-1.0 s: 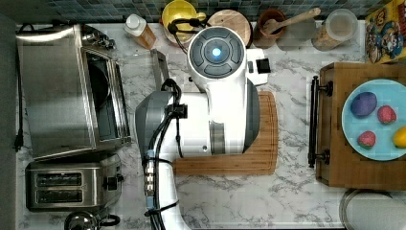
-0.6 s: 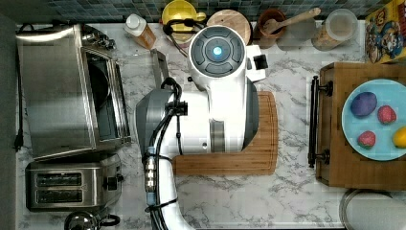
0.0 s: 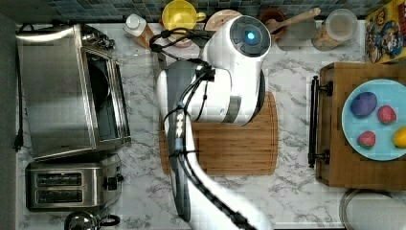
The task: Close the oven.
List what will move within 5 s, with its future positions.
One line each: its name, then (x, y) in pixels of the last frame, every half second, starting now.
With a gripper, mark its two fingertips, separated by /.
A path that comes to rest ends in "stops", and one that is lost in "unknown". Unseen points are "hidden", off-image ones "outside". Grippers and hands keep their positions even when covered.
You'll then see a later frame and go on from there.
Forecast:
gripper: (202, 78)/(196, 78) (193, 93)/(188, 93) (189, 88)/(184, 88) (185, 86)/(181, 86) (174, 86)/(170, 87) (176, 85)/(172, 86) (174, 93)/(170, 94) (176, 102)/(172, 102) (174, 101)/(170, 101) (174, 101)/(170, 101) (168, 100)/(164, 100)

